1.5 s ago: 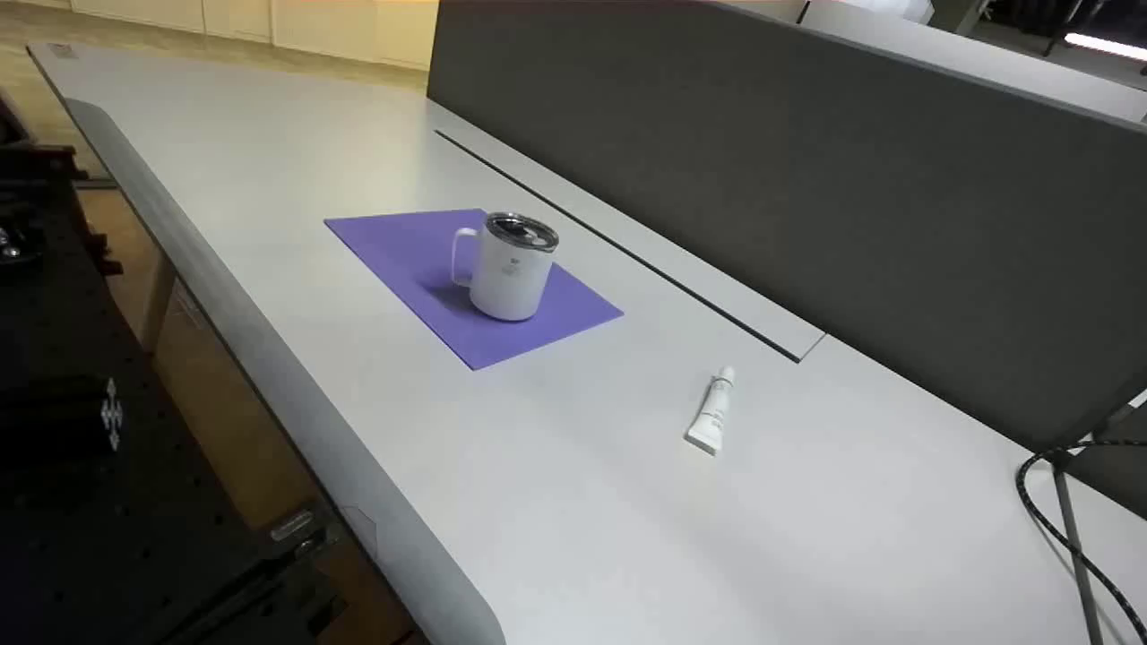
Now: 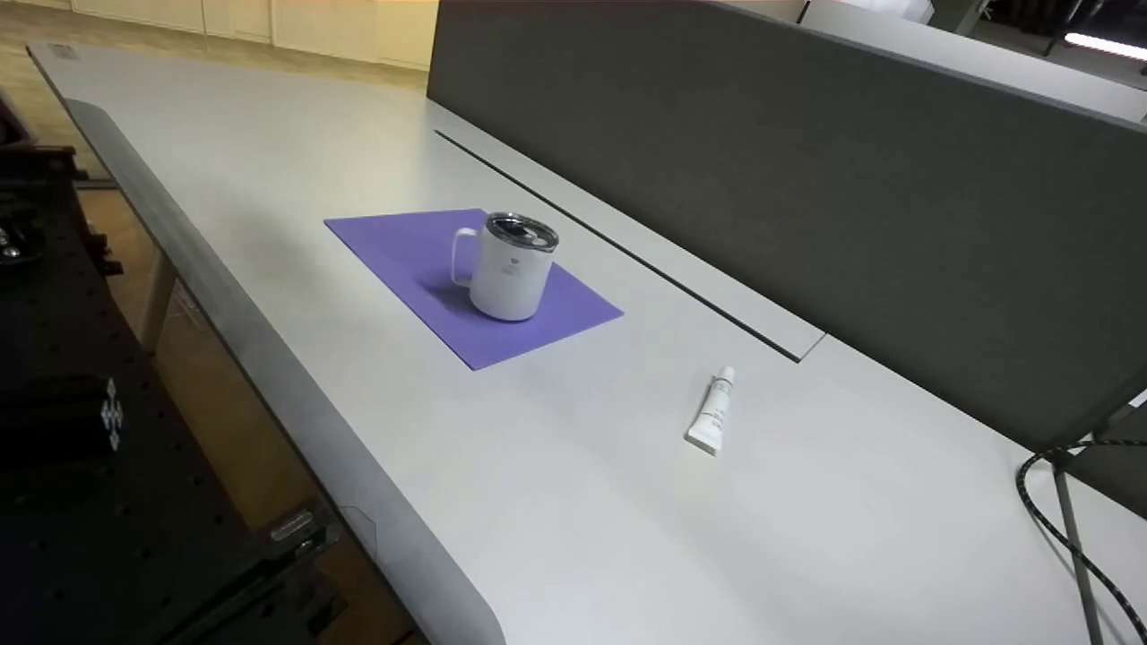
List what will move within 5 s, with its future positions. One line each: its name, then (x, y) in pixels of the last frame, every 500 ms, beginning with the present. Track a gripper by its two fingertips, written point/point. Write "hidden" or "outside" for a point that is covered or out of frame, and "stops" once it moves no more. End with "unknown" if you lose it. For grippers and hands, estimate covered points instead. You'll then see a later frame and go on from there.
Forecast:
robot gripper: outside (537, 94)/(551, 99) (527, 129)/(539, 133) (524, 155)/(536, 158) (521, 181)/(532, 183) (516, 198)/(527, 200) (511, 209)/(522, 211) (505, 220)/(516, 222) (505, 226)/(515, 228) stops

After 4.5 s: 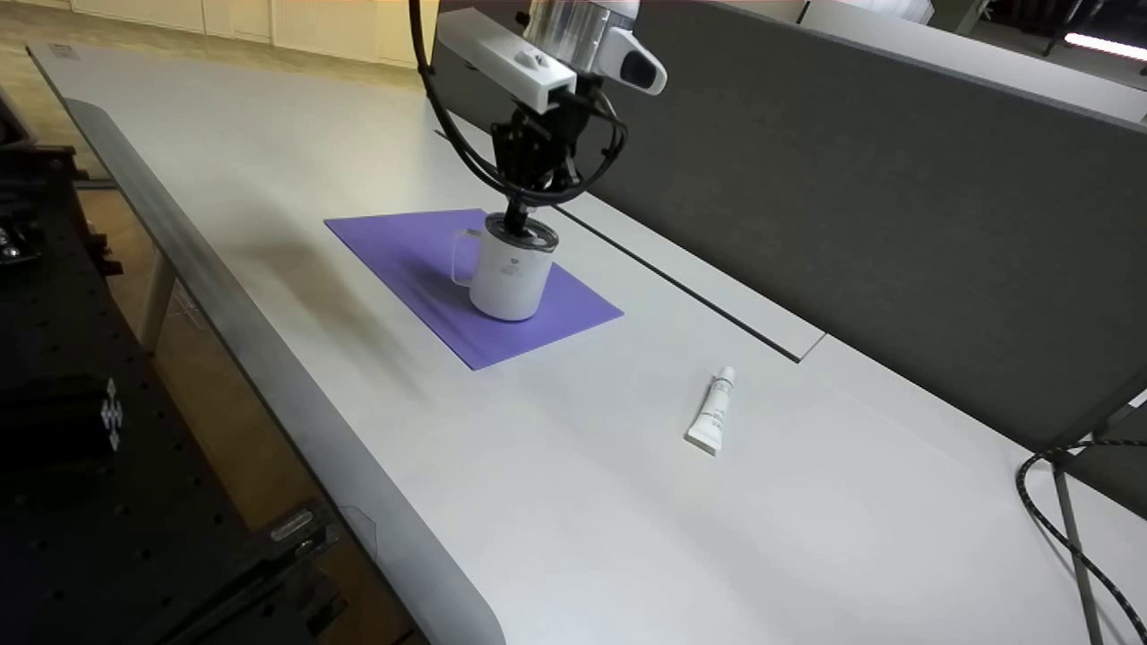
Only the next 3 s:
robot gripper: (509, 229)/(520, 231) (509, 229)/(520, 233) (509, 229)/(520, 233) (510, 224)/(520, 228) (510, 219)/(521, 223) (513, 203)/(526, 209) (527, 145)/(547, 159)

